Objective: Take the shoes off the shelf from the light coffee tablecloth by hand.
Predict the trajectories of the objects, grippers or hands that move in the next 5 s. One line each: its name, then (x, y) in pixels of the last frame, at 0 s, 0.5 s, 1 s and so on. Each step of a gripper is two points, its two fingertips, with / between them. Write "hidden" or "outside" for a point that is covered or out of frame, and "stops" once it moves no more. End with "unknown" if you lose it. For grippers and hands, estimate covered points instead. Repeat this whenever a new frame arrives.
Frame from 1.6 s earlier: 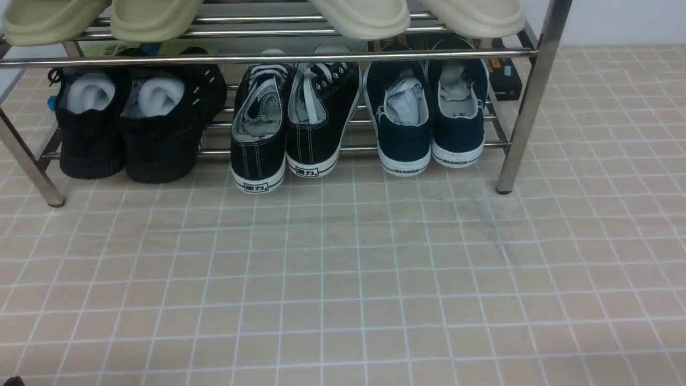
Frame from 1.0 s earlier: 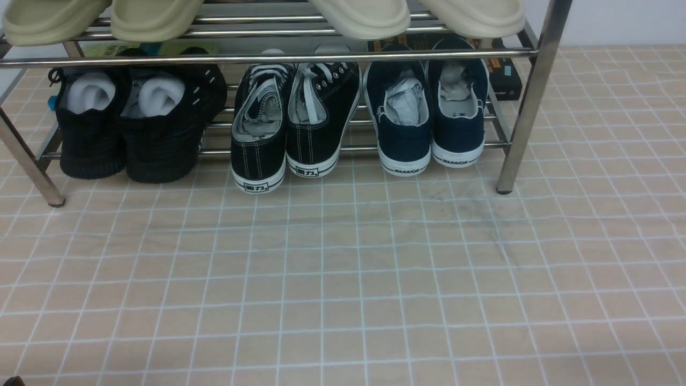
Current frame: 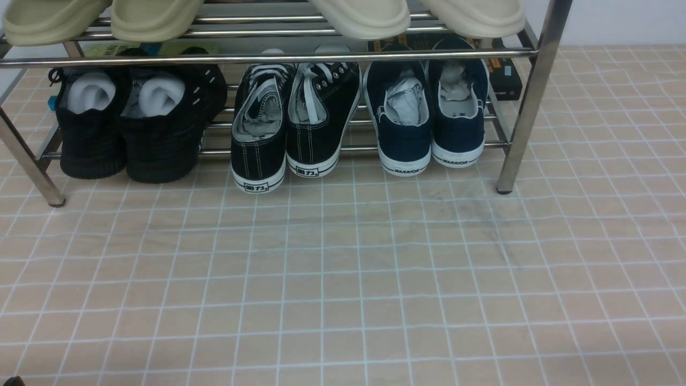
navy slip-on shoe: (399, 110) (399, 110) (399, 110) (399, 110) (399, 110) (399, 110) (399, 110) (402, 110) (419, 112) (442, 156) (458, 283)
robot's right gripper: outside outside outside (659, 245)/(661, 245) (460, 212)/(461, 212) (377, 122)/(398, 115) (360, 117)/(386, 106) (374, 128)/(390, 122) (405, 106)/(410, 104) (406, 120)/(411, 117) (428, 303)/(434, 300)

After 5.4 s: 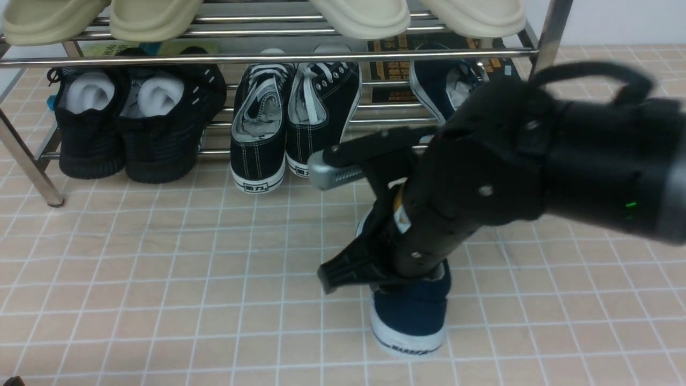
navy slip-on shoe: (405, 278) (388, 282) (384, 291) stops
navy slip-on shoe: (462, 109) (462, 109) (462, 109) (462, 109) (462, 109) (462, 109) (481, 157) (516, 264) (490, 271) (481, 269) (473, 271)
robot's right gripper: (372, 277)/(378, 275) (350, 292)/(359, 289) (330, 229)/(354, 221) (428, 116)/(438, 112) (427, 121)/(459, 111) (437, 136)/(462, 127) (468, 177)/(470, 176) (500, 274)/(503, 274) (465, 289)/(468, 289) (467, 285)/(470, 284) (436, 299)/(446, 298)

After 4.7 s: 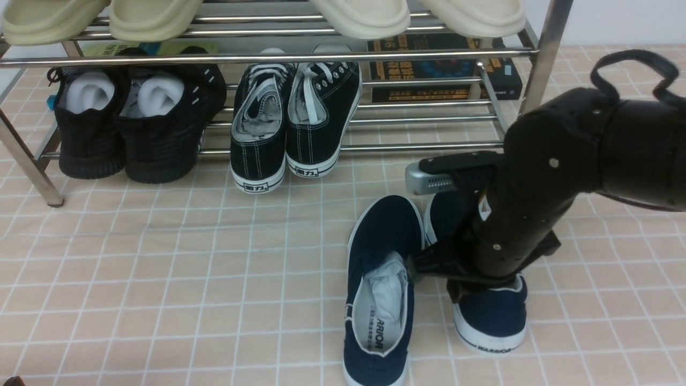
navy slip-on shoe: (476, 269) (470, 273) (465, 277) stops
robot's right gripper: (454, 294)/(458, 293) (418, 299)/(443, 296) (454, 204)/(454, 204) outside outside outside outside outside outside outside outside

